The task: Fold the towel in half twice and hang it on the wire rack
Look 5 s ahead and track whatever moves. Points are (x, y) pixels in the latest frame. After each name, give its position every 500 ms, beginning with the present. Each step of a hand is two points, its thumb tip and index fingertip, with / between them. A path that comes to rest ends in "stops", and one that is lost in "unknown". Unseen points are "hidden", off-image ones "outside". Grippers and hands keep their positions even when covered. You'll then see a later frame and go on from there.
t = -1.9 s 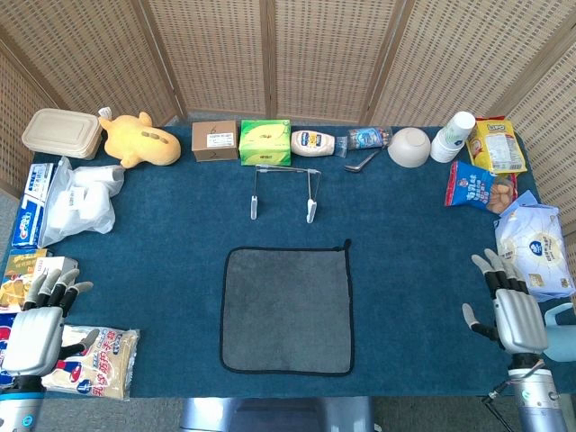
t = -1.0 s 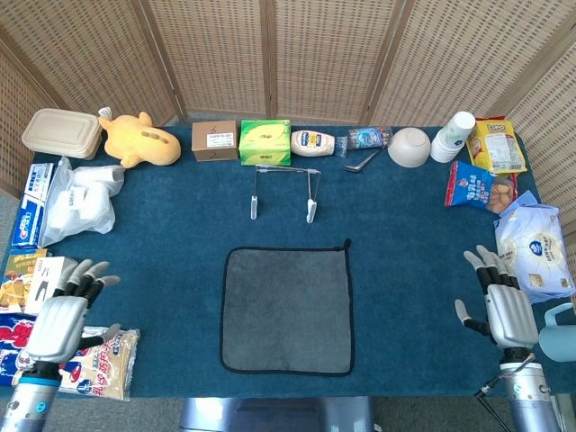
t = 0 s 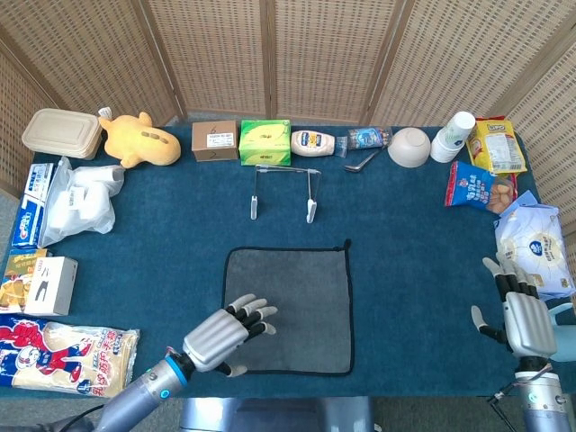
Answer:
gray and blue towel: (287, 311) (287, 311) (287, 311) (287, 311) (287, 311) (287, 309) (287, 308) (287, 306) (287, 301) (287, 291) (288, 281)
left robot hand: (246, 369)/(275, 331) (267, 382)/(299, 345) (279, 382)/(311, 347) (283, 379)/(313, 343) (286, 376)/(315, 339) (289, 365)/(315, 332) (290, 359)/(303, 337) (287, 352)/(290, 342) (285, 336)/(284, 328) (284, 308)/(282, 300) (286, 282)/(282, 274)
right robot hand: (473, 307)/(484, 259) (481, 309)/(492, 262) (488, 311)/(500, 263) (490, 311)/(503, 263) (493, 311)/(506, 263) (495, 311)/(508, 263) (496, 311)/(509, 263) (496, 311)/(510, 263) (497, 311)/(511, 264) (498, 312)/(513, 265) (502, 314)/(516, 267)

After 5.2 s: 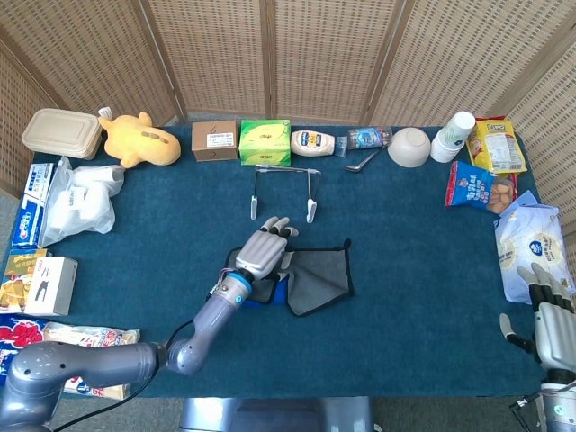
left robot hand: (287, 274)/(284, 266) (298, 278)/(294, 272) (294, 274)/(291, 266) (292, 271)/(292, 263) (293, 271)/(312, 226) (289, 274)/(309, 226) (282, 282)/(300, 238) (264, 294)/(279, 268) (259, 294)/(270, 273) (266, 291)/(269, 279) (262, 287)/(259, 280)

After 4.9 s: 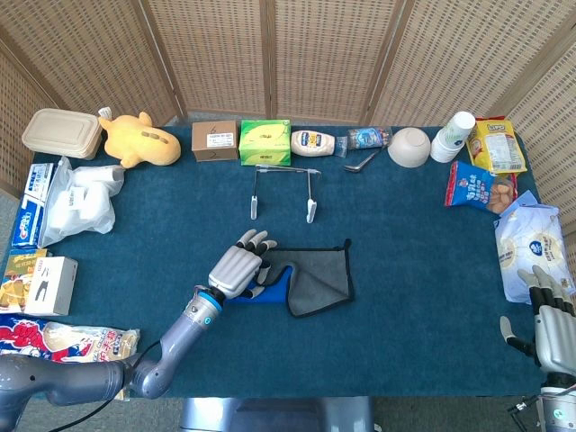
left robot hand: (263, 288)/(260, 281) (259, 281)/(255, 276) (256, 268)/(250, 264) (255, 261)/(252, 253) (250, 259)/(257, 236) (246, 257)/(256, 222) (248, 258)/(259, 220) (243, 269)/(256, 229) (185, 282)/(193, 243) (129, 293)/(130, 253) (127, 292)/(127, 253)
right robot hand: (503, 318)/(518, 271) (505, 319)/(521, 272) (505, 319)/(522, 272) (507, 320)/(524, 272) (508, 320)/(525, 273) (509, 321)/(525, 273) (509, 321)/(525, 273) (498, 317)/(510, 268) (442, 310)/(439, 262) (366, 322)/(348, 274) (339, 320)/(315, 276)

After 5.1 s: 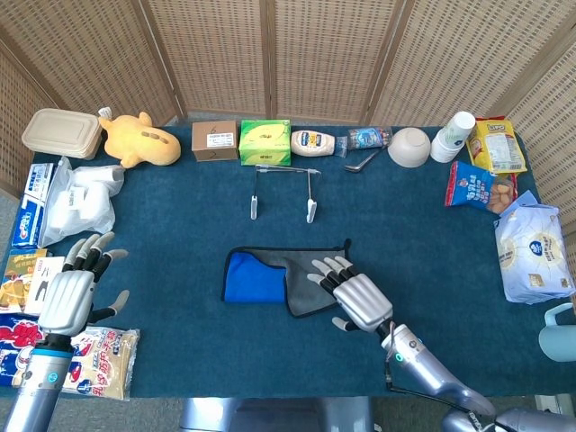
left robot hand: (127, 292)/(127, 253) (129, 291)/(129, 251) (133, 291)/(134, 251) (138, 291)/(139, 250) (137, 291)/(138, 250) (134, 291)/(134, 249) stops
right robot hand: (333, 320)/(308, 276) (324, 315)/(295, 275) (327, 309)/(297, 269) (335, 309)/(304, 269) (334, 307)/(302, 268) (322, 304)/(291, 265) (325, 298)/(300, 260) (330, 300)/(307, 261) (324, 310)/(299, 272) (323, 310)/(296, 274) (314, 311)/(284, 276)

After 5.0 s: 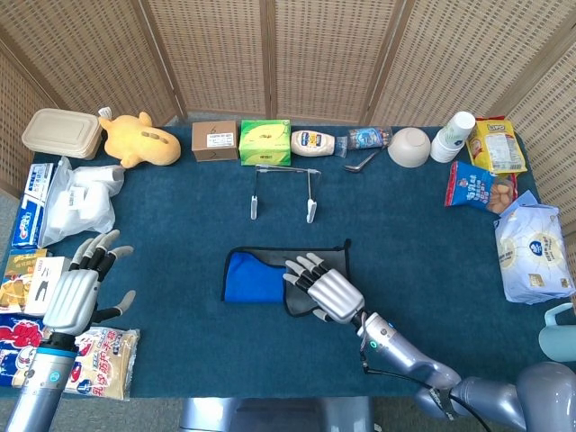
right robot hand: (314, 311)/(284, 276) (309, 305)/(283, 273) (315, 296)/(304, 277) (324, 283)/(315, 263) (334, 271)/(323, 245) (344, 272)/(333, 242) (357, 278)/(346, 246) (363, 285)/(352, 254) (343, 295)/(328, 267) (326, 303)/(310, 280) (332, 305)/(318, 286)

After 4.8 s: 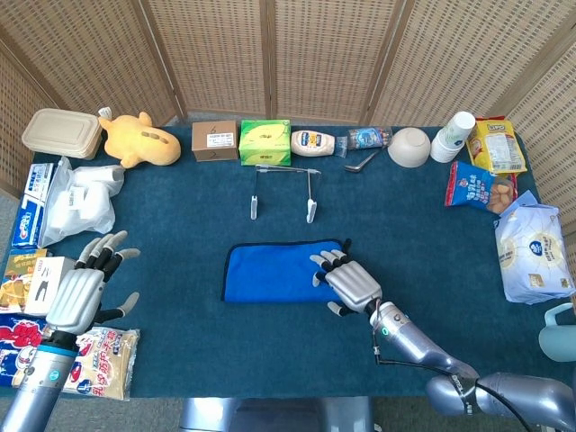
left robot hand: (138, 293)/(140, 253) (138, 295)/(140, 254) (138, 296)/(141, 254) (139, 296)/(142, 255) (140, 296)/(143, 255) (141, 297)/(144, 255) (140, 297)/(144, 256) (137, 295)/(144, 257) (136, 292)/(145, 255) (145, 288)/(159, 253) (176, 281)/(196, 251)
right robot hand: (329, 304)/(315, 284) (337, 305)/(323, 288) (338, 306)/(324, 289) (343, 305)/(329, 288) (344, 308)/(332, 291) (343, 310)/(332, 292) (350, 296)/(338, 275) (366, 279)/(355, 249) (395, 266)/(388, 225) (418, 267)/(416, 224) (431, 272)/(432, 228)

